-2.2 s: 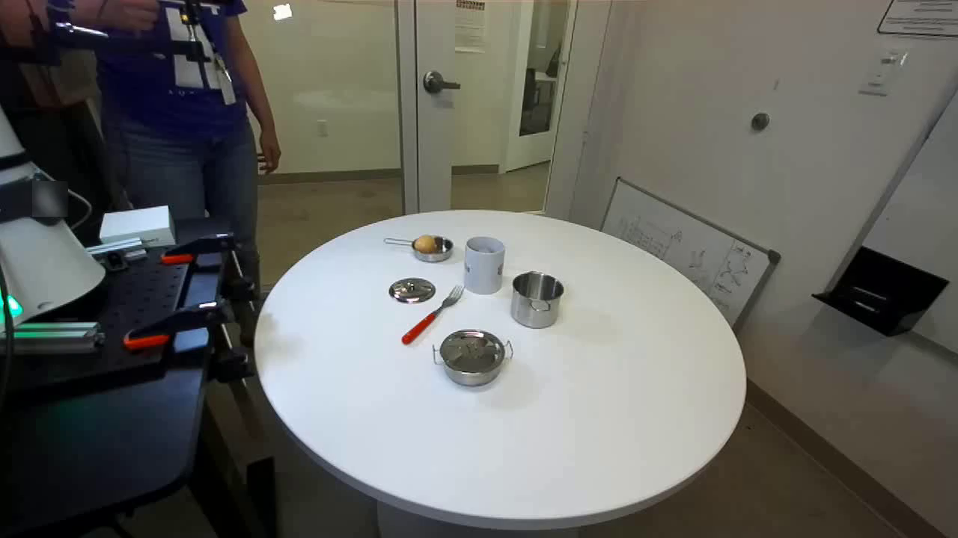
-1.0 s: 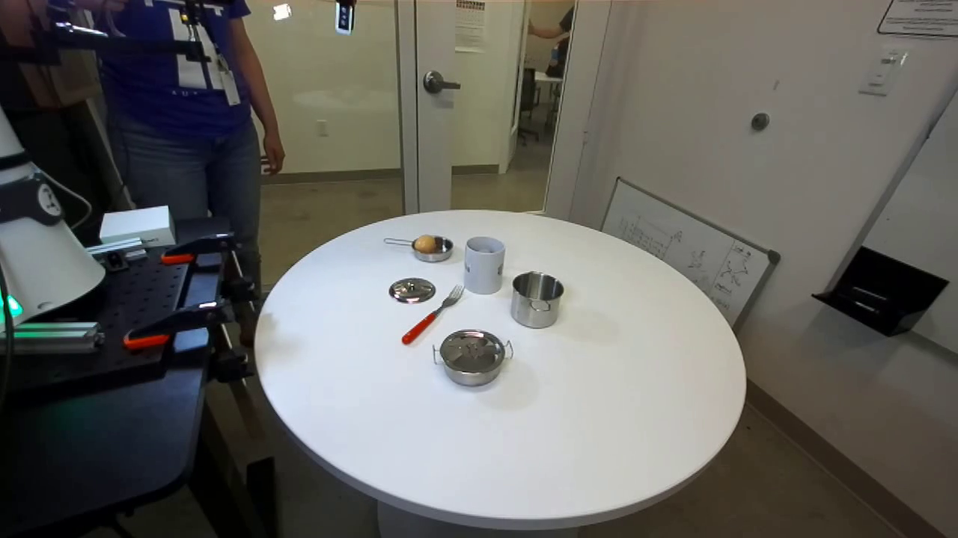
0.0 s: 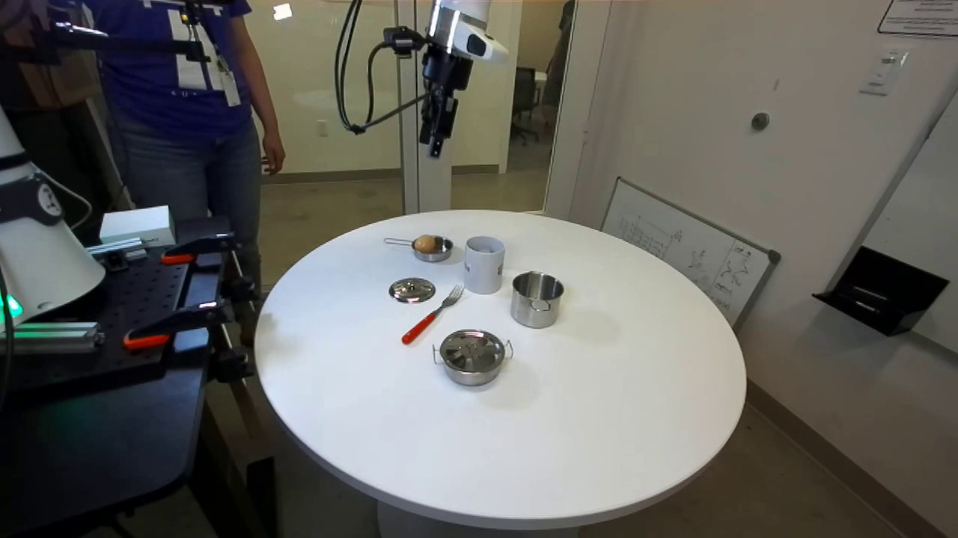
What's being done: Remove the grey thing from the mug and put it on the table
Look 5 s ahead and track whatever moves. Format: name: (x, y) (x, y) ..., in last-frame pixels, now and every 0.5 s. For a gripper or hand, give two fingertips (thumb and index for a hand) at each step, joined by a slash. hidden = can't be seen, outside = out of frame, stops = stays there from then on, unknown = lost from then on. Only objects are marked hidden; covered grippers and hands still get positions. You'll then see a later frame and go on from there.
human hand on the left: outside outside (124, 0)/(139, 7) (134, 0)/(148, 9) (137, 0)/(151, 7) (137, 0)/(152, 6) (132, 0)/(147, 7) (135, 3)/(151, 12) (136, 10)/(153, 19) (135, 18)/(151, 27) (130, 37)/(148, 50)
gripper: (434, 160)/(426, 146) (440, 173)/(431, 159) (468, 204)/(453, 188) (483, 226)/(469, 212) (490, 237)/(478, 224) (491, 246)/(479, 233) (491, 249)/(479, 236) stops

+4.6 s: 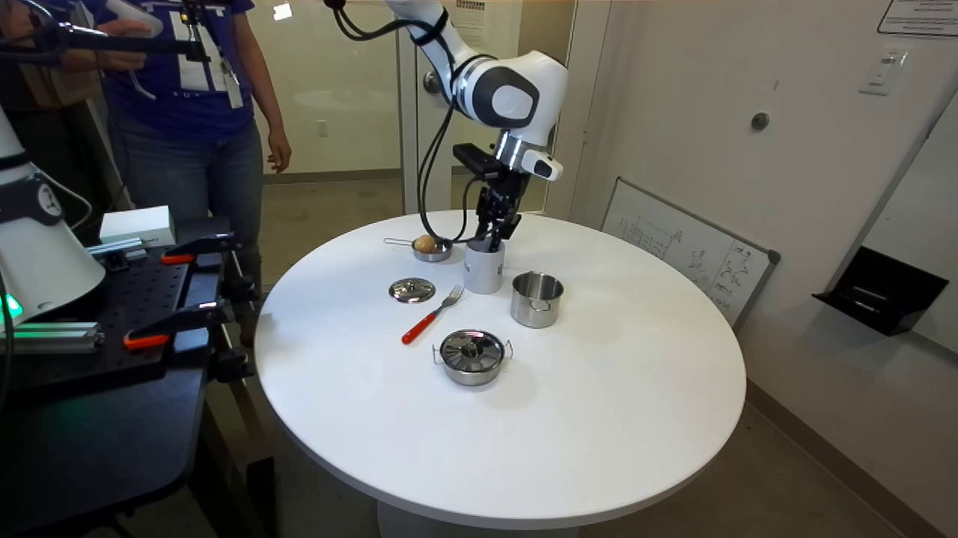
grey shaker with dark label: hidden hidden hidden hidden (484, 263) (492, 226) (493, 220) (471, 250) (470, 253) (476, 270) (482, 288)
human hand on the left: (135, 19)/(151, 28) (129, 42)/(147, 55) outside outside outside outside outside outside (109, 0)/(126, 9) (116, 1)/(133, 10) (123, 2)/(141, 10)
gripper: (491, 254)/(480, 242) (486, 258)/(476, 246) (484, 266)/(476, 255) (485, 264)/(479, 256) (492, 256)/(486, 248) (499, 220)/(491, 214) (499, 212)/(493, 206) (473, 244)/(472, 238) (472, 245)/(472, 239) (472, 274)/(472, 267) (480, 298)/(479, 289)

